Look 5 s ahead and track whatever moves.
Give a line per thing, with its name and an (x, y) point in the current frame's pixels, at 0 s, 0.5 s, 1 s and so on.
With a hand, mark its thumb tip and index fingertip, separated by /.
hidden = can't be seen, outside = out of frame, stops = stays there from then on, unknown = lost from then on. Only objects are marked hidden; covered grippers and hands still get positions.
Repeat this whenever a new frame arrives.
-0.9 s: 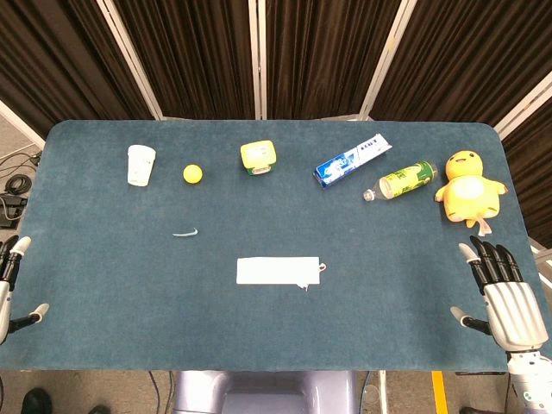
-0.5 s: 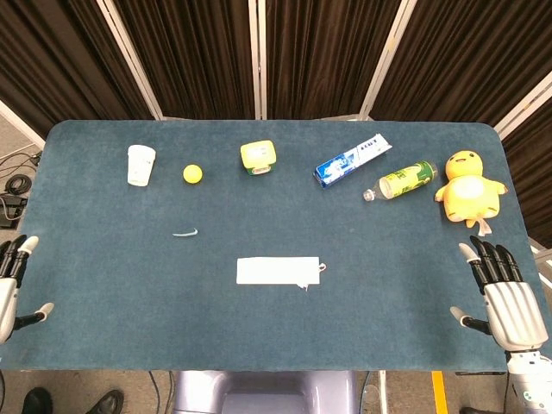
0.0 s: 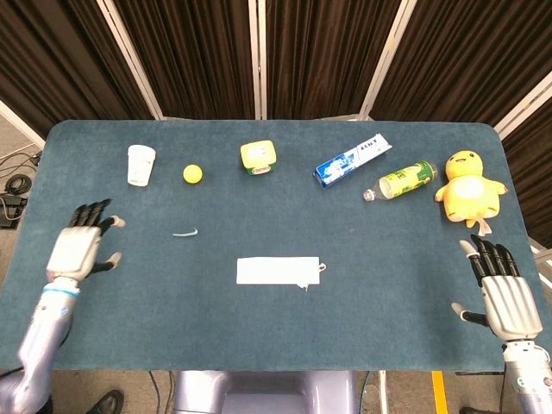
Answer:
thin light-blue tape strip: (185, 234) (185, 234) (185, 234) (186, 236) (202, 239) (242, 247) (264, 260) stops
left robot hand: (119, 254)/(123, 223) (158, 239)/(162, 223) (170, 240)/(172, 230) (176, 239)/(177, 235) (192, 240)/(194, 237) (232, 244)/(234, 241) (255, 263)/(260, 259) (251, 265)/(276, 213) (168, 239)/(172, 179) (99, 250)/(90, 184) (76, 266)/(64, 199)
right robot hand: (454, 304)/(461, 241) (458, 301)/(466, 239) (462, 300)/(471, 239) (465, 299)/(475, 238) (464, 300)/(475, 238) (466, 299)/(477, 237) (470, 298)/(481, 235) (470, 298)/(482, 235) (453, 293)/(455, 237) (391, 287)/(375, 248) (314, 283)/(292, 259)

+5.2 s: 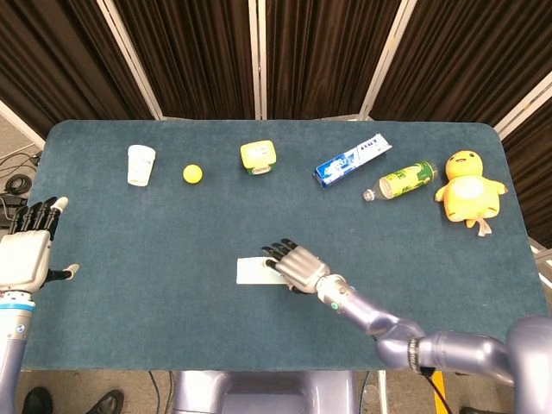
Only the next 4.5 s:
right robot hand: (287, 283)/(267, 262) (278, 282)/(260, 268) (290, 283)/(274, 269) (292, 284)/(275, 270) (297, 285)/(282, 271) (298, 283)/(287, 271) (298, 283)/(285, 268) (298, 285)/(284, 272) (298, 285)/(287, 272) (297, 282)/(279, 262)

